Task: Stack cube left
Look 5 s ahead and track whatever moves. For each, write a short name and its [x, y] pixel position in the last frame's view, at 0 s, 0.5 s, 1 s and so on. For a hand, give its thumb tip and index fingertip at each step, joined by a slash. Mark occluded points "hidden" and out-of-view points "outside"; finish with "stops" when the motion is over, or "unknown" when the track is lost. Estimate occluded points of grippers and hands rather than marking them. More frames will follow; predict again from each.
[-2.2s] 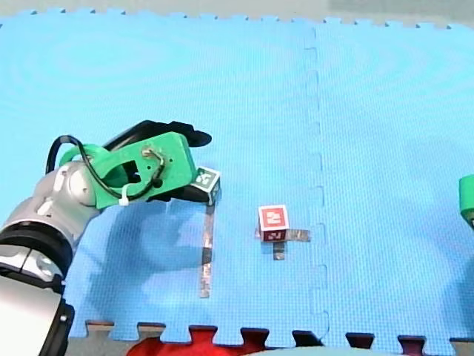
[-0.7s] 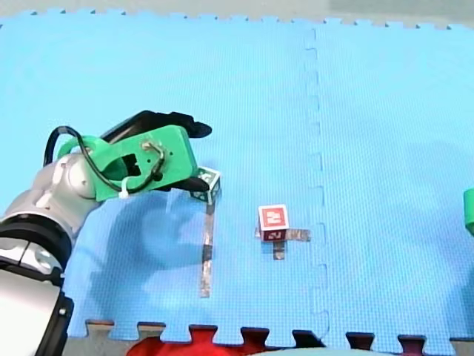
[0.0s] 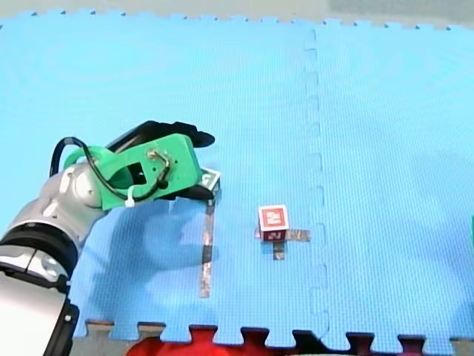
green cube with white markers: [206, 185] [206, 185] [206, 186] [208, 192] [214, 202] [216, 206] [216, 206] stops
left robot hand: [212, 196]/[214, 139] [211, 204]/[211, 150] [205, 214]/[204, 163] [204, 217]/[202, 174] [203, 209]/[203, 192] [200, 208]/[201, 194] [202, 210]/[198, 173] [207, 214]/[192, 149] [219, 210]/[211, 150] [230, 210]/[230, 155] [233, 215]/[235, 161]

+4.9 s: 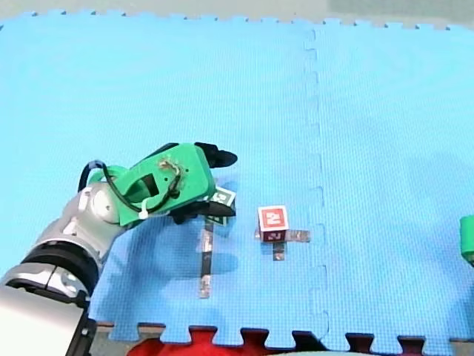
green cube with white markers: [219, 205] [219, 205] [219, 205] [218, 206] [217, 206] [219, 204] [229, 203] [187, 197] [180, 196] stops
left robot hand: [234, 213]/[236, 159] [227, 222]/[232, 171] [221, 226]/[227, 177] [220, 221]/[227, 183] [219, 217]/[226, 188] [221, 212]/[228, 187] [229, 190]/[239, 173] [234, 182]/[245, 173] [241, 190]/[254, 152] [245, 198]/[260, 132] [235, 200]/[248, 128]

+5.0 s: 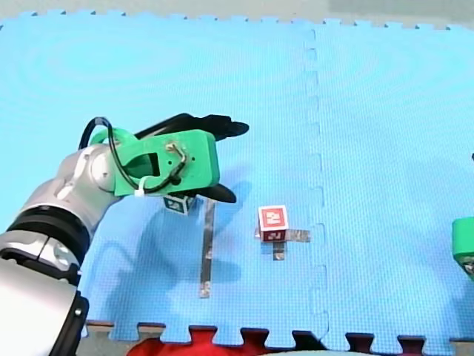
left robot hand: [235, 200]/[248, 128] [205, 199]/[213, 133] [185, 201]/[190, 140] [183, 204]/[186, 151] [181, 208]/[183, 163] [178, 219]/[181, 174] [171, 230]/[178, 182] [170, 227]/[178, 179] [171, 222]/[181, 170] [185, 220]/[190, 169] [188, 222]/[193, 173]

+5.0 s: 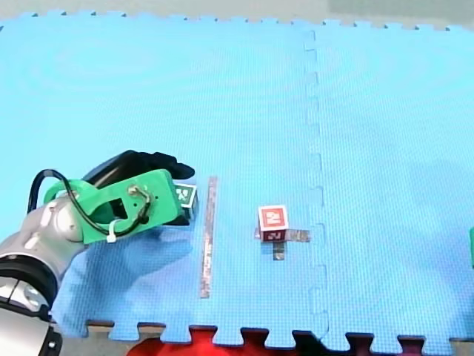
green cube with white markers: [183, 202] [181, 202] [180, 201] [216, 166] [250, 129] [291, 139] [310, 173] [309, 194] [303, 193] [295, 191] [280, 182]
left robot hand: [188, 222]/[193, 173] [184, 217]/[192, 182] [181, 215]/[190, 182] [217, 180]/[230, 148] [245, 143]/[266, 111] [286, 152]/[310, 121] [304, 186]/[329, 156] [303, 206]/[330, 178] [295, 204]/[324, 178] [288, 203]/[318, 176] [273, 197]/[301, 167]

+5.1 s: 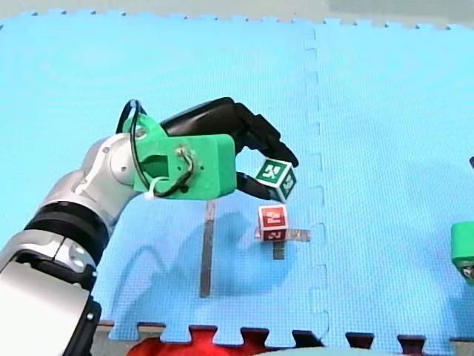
green cube with white markers: [276, 180] [264, 178] [269, 181] [271, 184] [272, 193] [273, 196] [276, 201] [279, 205] stops
left robot hand: [270, 195]/[297, 165] [258, 197]/[284, 164] [261, 200]/[290, 167] [262, 203]/[293, 172] [262, 212]/[292, 181] [263, 214]/[293, 184] [266, 218]/[297, 190] [269, 222]/[299, 194] stops

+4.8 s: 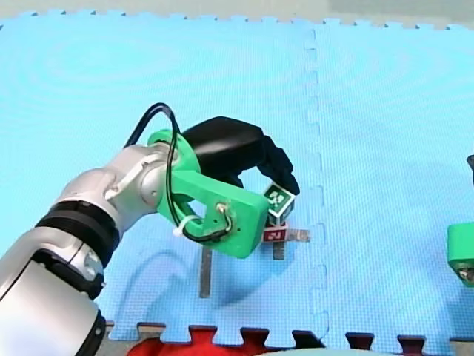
green cube with white markers: [277, 204] [275, 209] [273, 212] stops
left robot hand: [267, 221]/[298, 193] [265, 224]/[295, 198] [263, 226]/[293, 200] [262, 226]/[292, 201] [263, 227]/[292, 198] [269, 234]/[310, 158] [271, 233]/[313, 149] [259, 211]/[306, 122] [233, 146]/[278, 59] [199, 118]/[223, 46] [173, 101]/[174, 53]

